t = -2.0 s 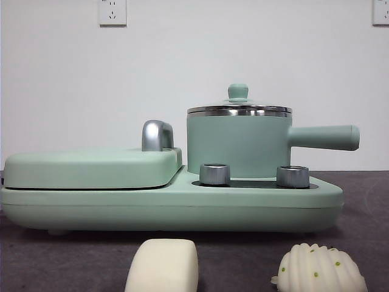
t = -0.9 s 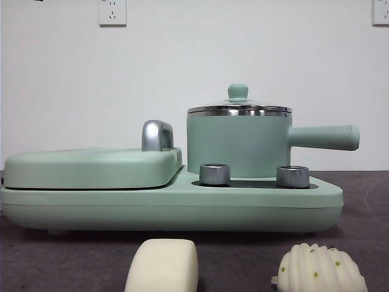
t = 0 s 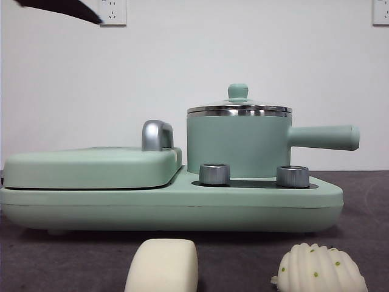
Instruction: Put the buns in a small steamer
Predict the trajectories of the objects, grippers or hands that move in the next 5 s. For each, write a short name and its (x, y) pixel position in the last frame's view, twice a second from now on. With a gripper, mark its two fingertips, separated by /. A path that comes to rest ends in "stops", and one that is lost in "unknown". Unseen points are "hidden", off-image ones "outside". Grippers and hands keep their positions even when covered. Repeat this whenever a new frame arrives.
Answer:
glass lid with green knob: (239, 103) (239, 103) (239, 103) (239, 103) (239, 103) (239, 103) (242, 66) (194, 61) (144, 66) (112, 69) (111, 69)
left gripper: (101, 23)/(127, 0) (161, 51)/(204, 11) (214, 83)/(259, 64) (222, 93)/(265, 84) (224, 99)/(257, 93) (230, 99)/(251, 97) (231, 57)/(251, 55) (185, 50)/(204, 50) (137, 56)/(154, 57) (106, 60)/(123, 61) (104, 60)/(122, 61)
right gripper: outside outside outside outside outside outside outside outside (241, 4)/(303, 75) (143, 124)/(241, 165) (104, 258)/(216, 257)

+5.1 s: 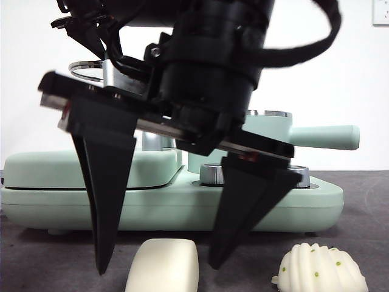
smooth white bun: (162, 268) (162, 266) (170, 144) (222, 73) (220, 109) hidden hidden hidden hidden hidden hidden
right gripper: (101, 273)/(215, 268) (138, 271)/(190, 266) (154, 134)/(194, 136) (213, 65)/(236, 69) (211, 104)/(230, 107) (209, 123)/(234, 127) (203, 125)/(240, 130) (192, 108)/(237, 118) (193, 74)/(239, 86) (225, 9)/(284, 32) (288, 72)/(362, 88)

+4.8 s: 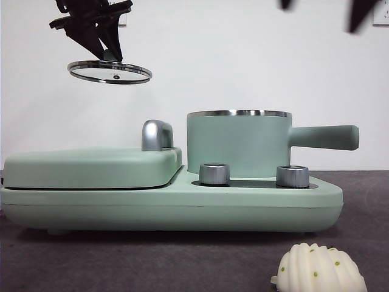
ridged bun with green specks: (320, 271) (320, 271) (320, 271) (320, 271) (301, 199) (273, 83) (247, 80) hidden hidden hidden hidden
right gripper: (285, 9)/(352, 32) (294, 180)/(379, 184) (291, 249)/(367, 245) (296, 291)/(357, 281) (281, 208)/(335, 195) (260, 85)/(298, 79) (238, 82)/(264, 79) (237, 120)/(260, 118) (243, 131)/(268, 130) (236, 131)/(272, 131) (231, 115)/(271, 116)

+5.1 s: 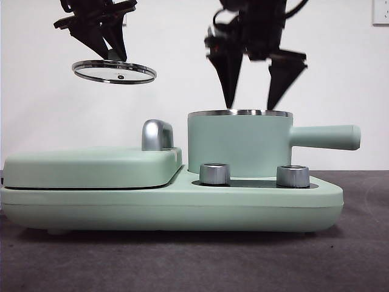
glass lid with green knob: (114, 69) (115, 69) (130, 69) (163, 68) (221, 68) (236, 87) (242, 102) stops
left gripper: (108, 60)/(125, 61) (108, 60)/(126, 61) (123, 58)/(141, 60) (155, 55)/(175, 56) (210, 53)/(233, 54) (225, 76)/(247, 75) (231, 97)/(253, 95) (215, 82)/(249, 71) (137, 24)/(177, 0) (16, 14)/(33, 0) outside
right gripper: (229, 108)/(270, 110) (235, 56)/(275, 63) (303, 15)/(344, 27) outside outside outside outside outside outside outside outside

